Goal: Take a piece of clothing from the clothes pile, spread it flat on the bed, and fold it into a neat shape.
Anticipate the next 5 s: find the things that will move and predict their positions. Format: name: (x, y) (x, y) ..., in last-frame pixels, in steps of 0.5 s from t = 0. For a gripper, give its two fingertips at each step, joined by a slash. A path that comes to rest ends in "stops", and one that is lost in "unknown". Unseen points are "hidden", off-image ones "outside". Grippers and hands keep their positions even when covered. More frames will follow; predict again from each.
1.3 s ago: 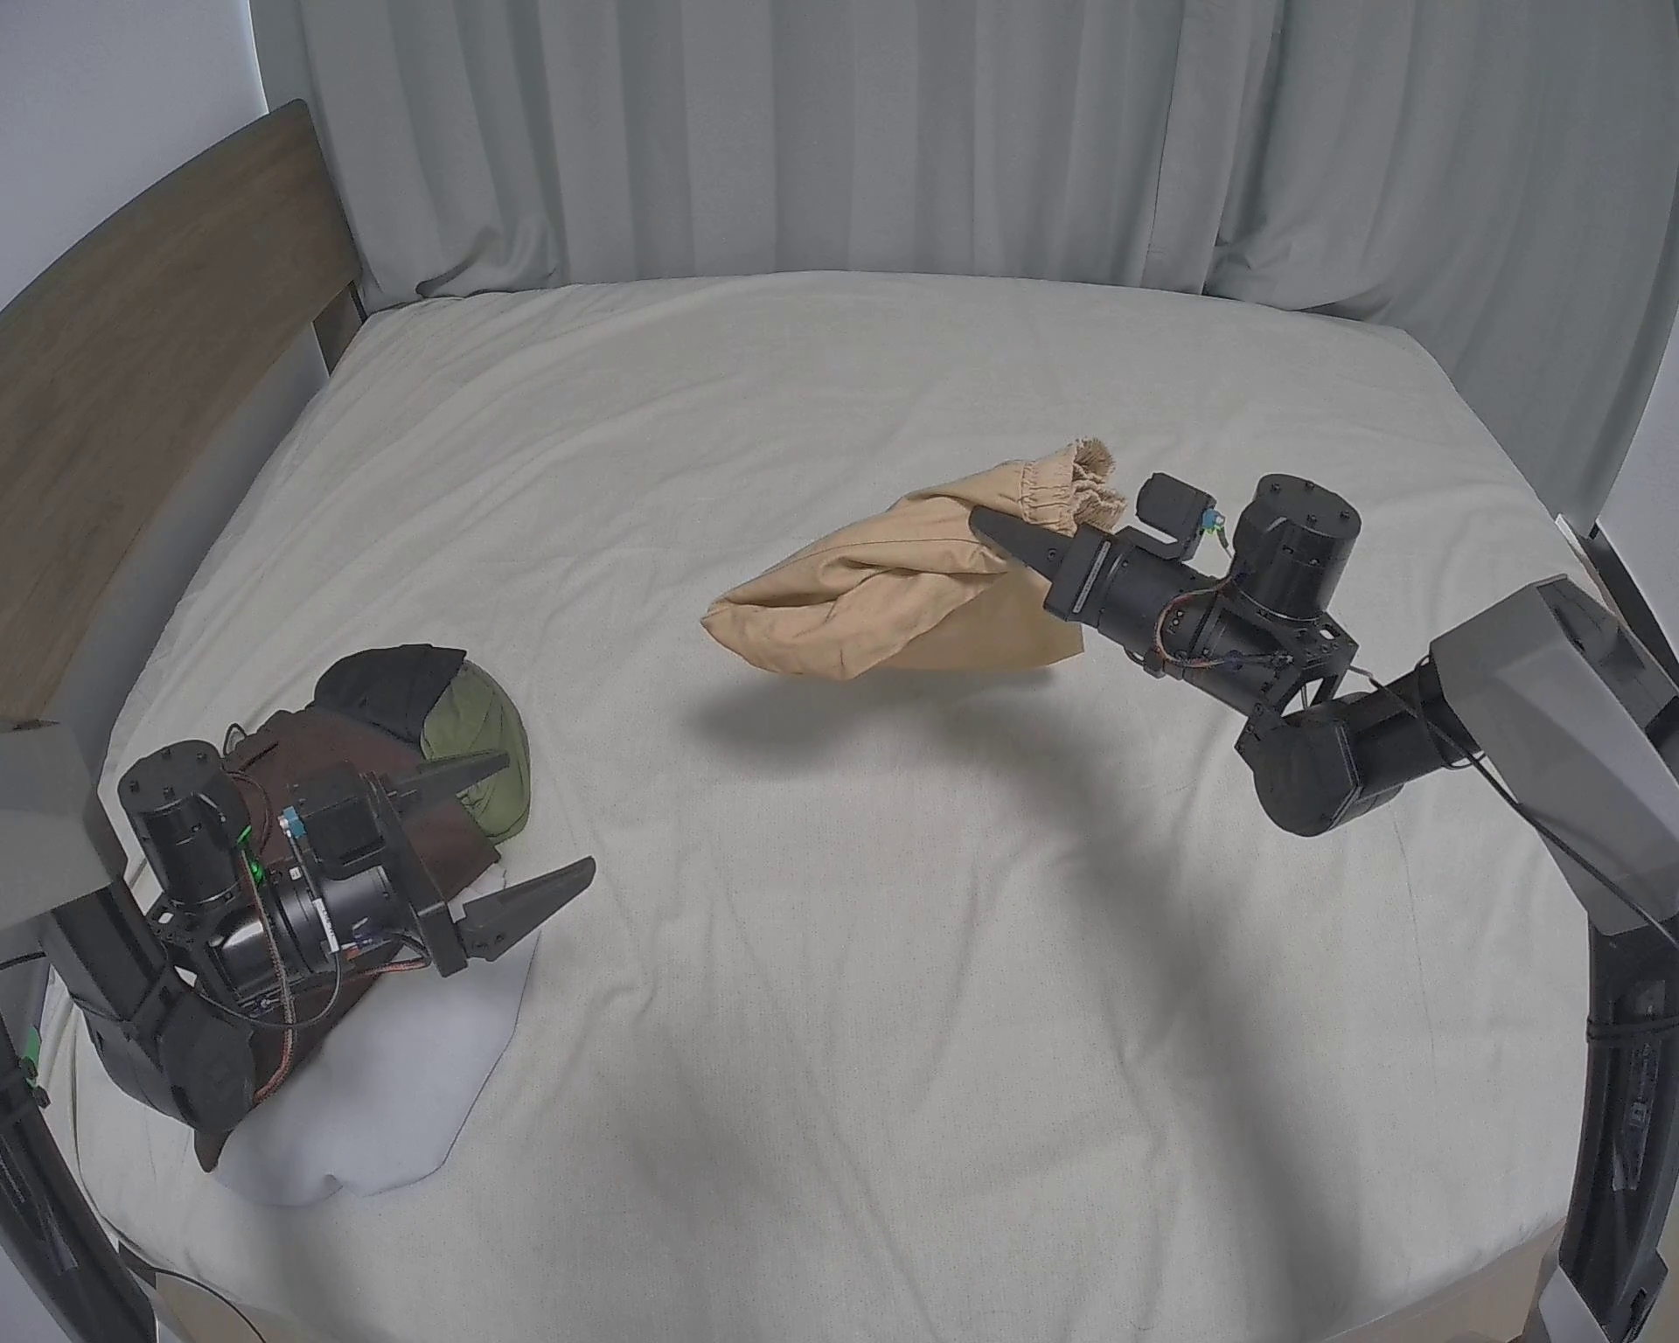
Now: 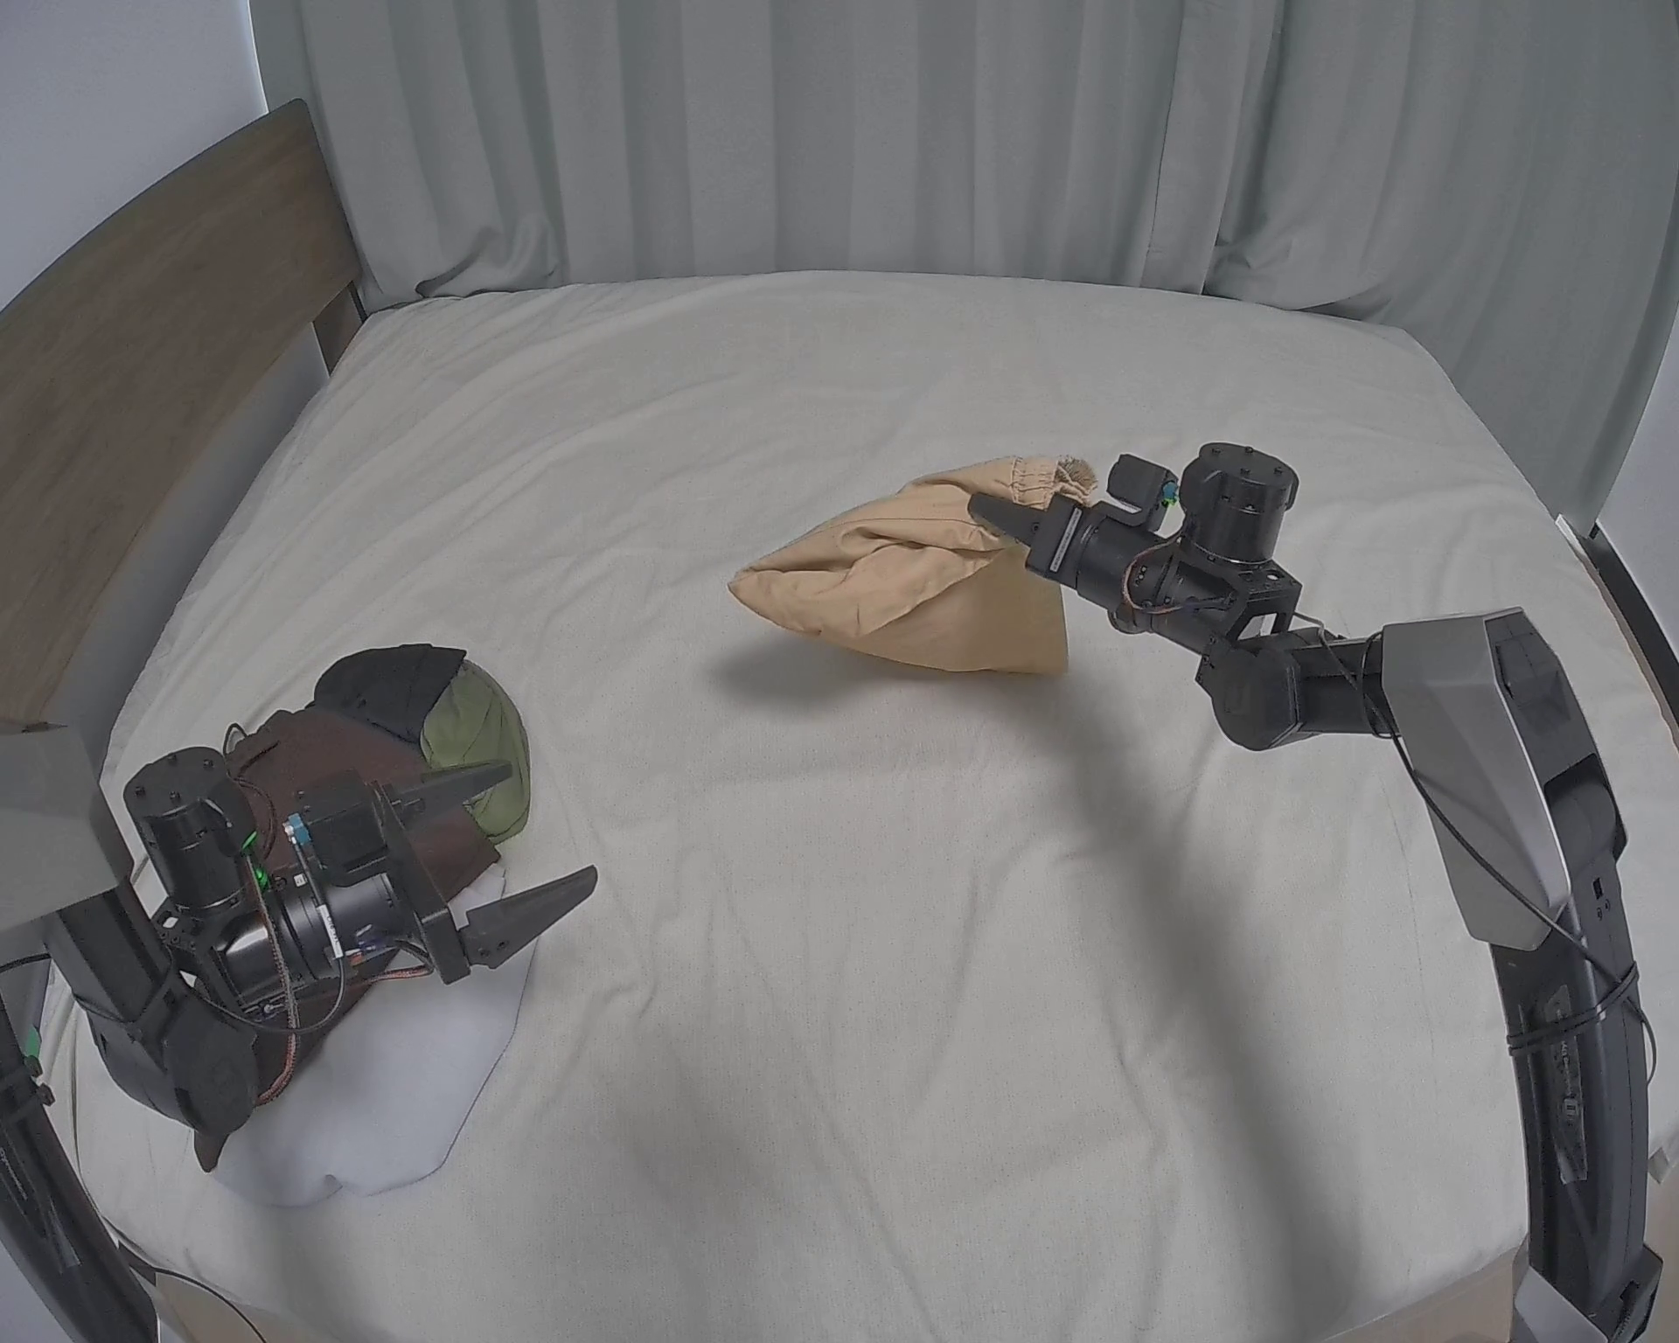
tan shorts: (929, 572) (916, 600) (900, 664) (898, 708) (904, 726) stops
robot's left gripper: (513, 774)/(592, 877) (512, 775)/(592, 877) (511, 774)/(591, 876) (511, 775)/(591, 878) (512, 776)/(591, 879) (511, 775)/(591, 878) (510, 773)/(590, 876) (511, 774)/(590, 877) (512, 774)/(591, 877) (564, 786)/(645, 919) (496, 829)/(588, 1071)
robot's right gripper: (976, 499)/(986, 503) (955, 513)/(965, 517) (935, 629)/(946, 631) (947, 745)/(957, 746) (941, 782)/(973, 785) (1000, 777)/(1070, 784) (1019, 688)/(1090, 694) (964, 714)/(1034, 717) (961, 746)/(1032, 748) (1007, 686)/(1089, 680) (1327, 658)/(1391, 597)

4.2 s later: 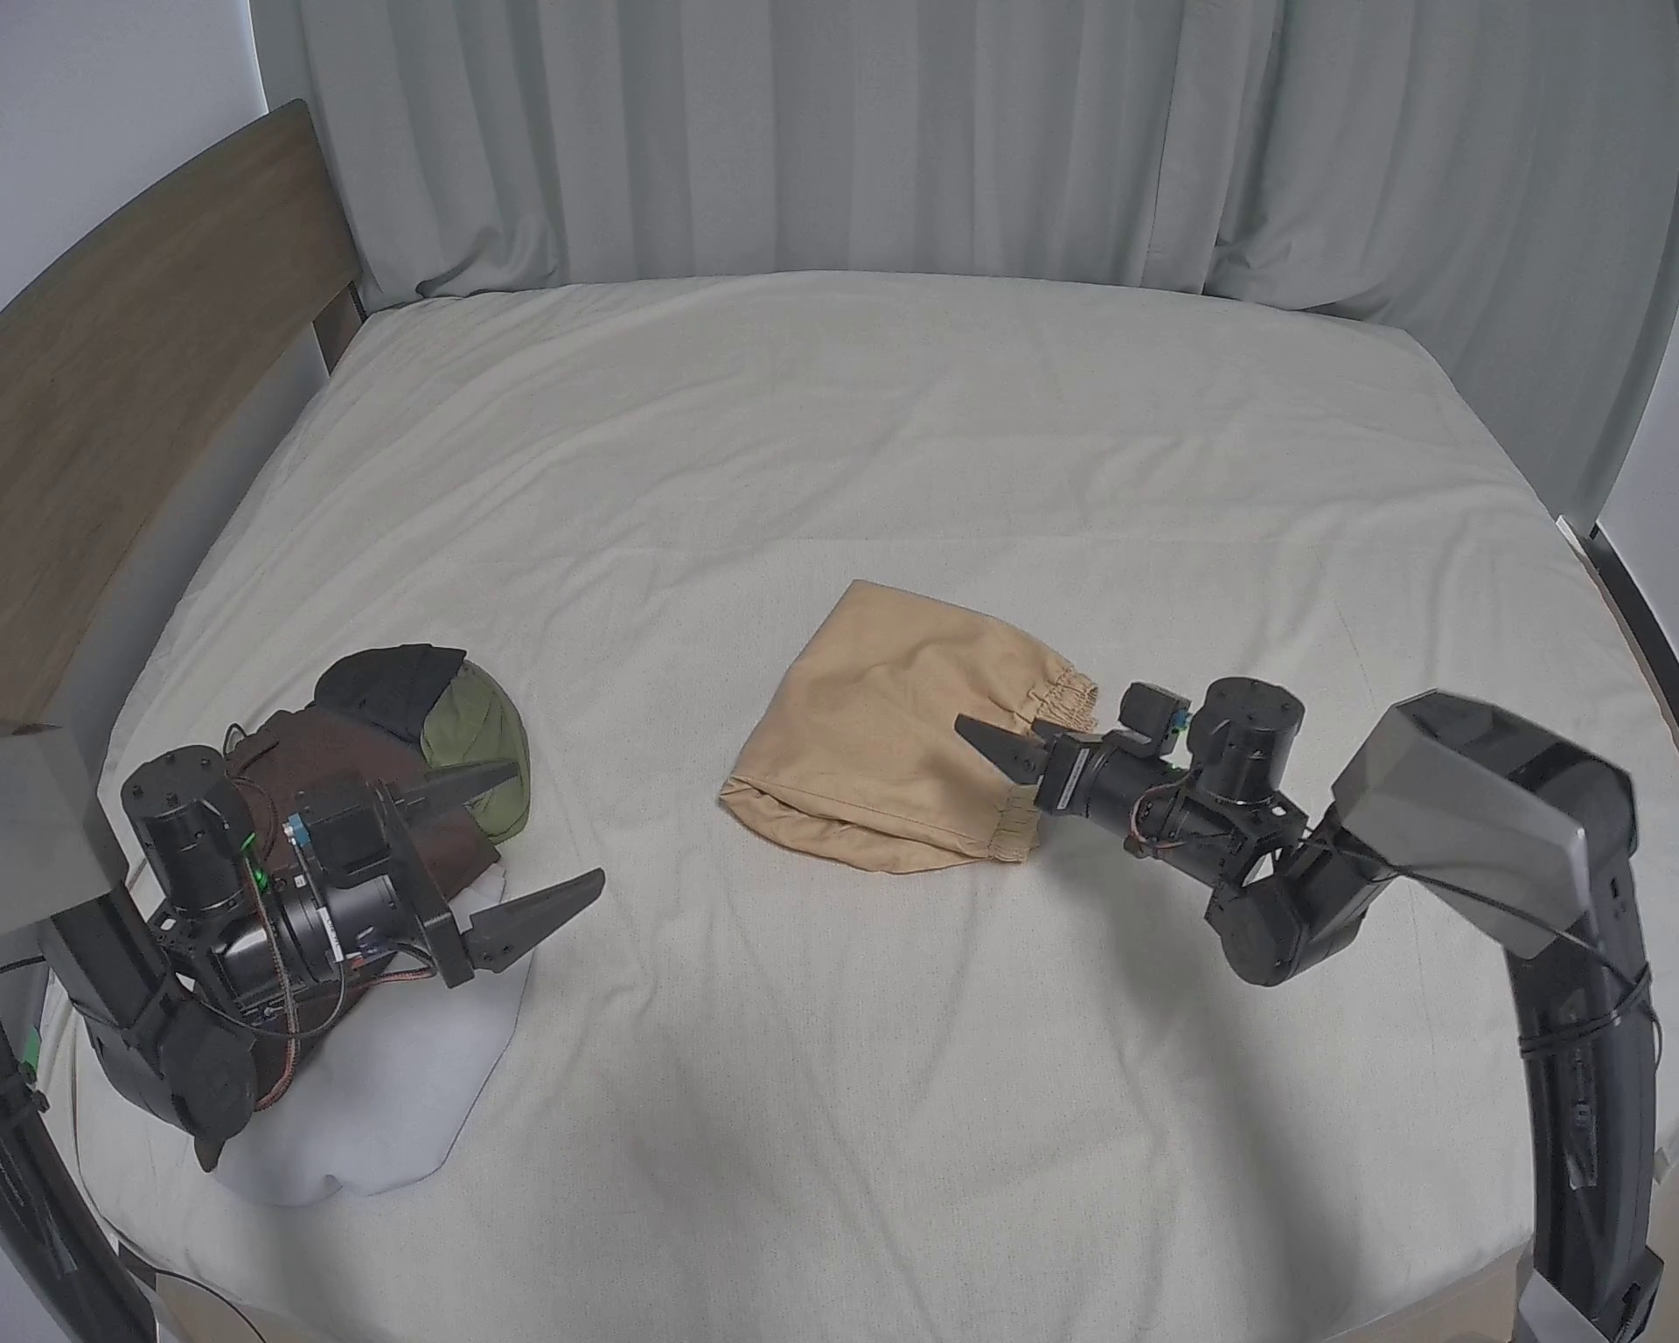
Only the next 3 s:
robot's left gripper: (520, 773)/(599, 880) (591, 811)/(673, 984) (373, 823)/(477, 1073) (160, 932)/(274, 1120) (131, 1112)/(264, 1250) (85, 1128)/(207, 1202) (84, 1128)/(204, 1201)
robot's right gripper: (964, 716)/(1037, 720) (1100, 687)/(1185, 659) (1488, 740)/(1527, 645) outside (1601, 1123)/(1677, 1021) (1580, 1126)/(1668, 1063) (1580, 1125)/(1669, 1063)

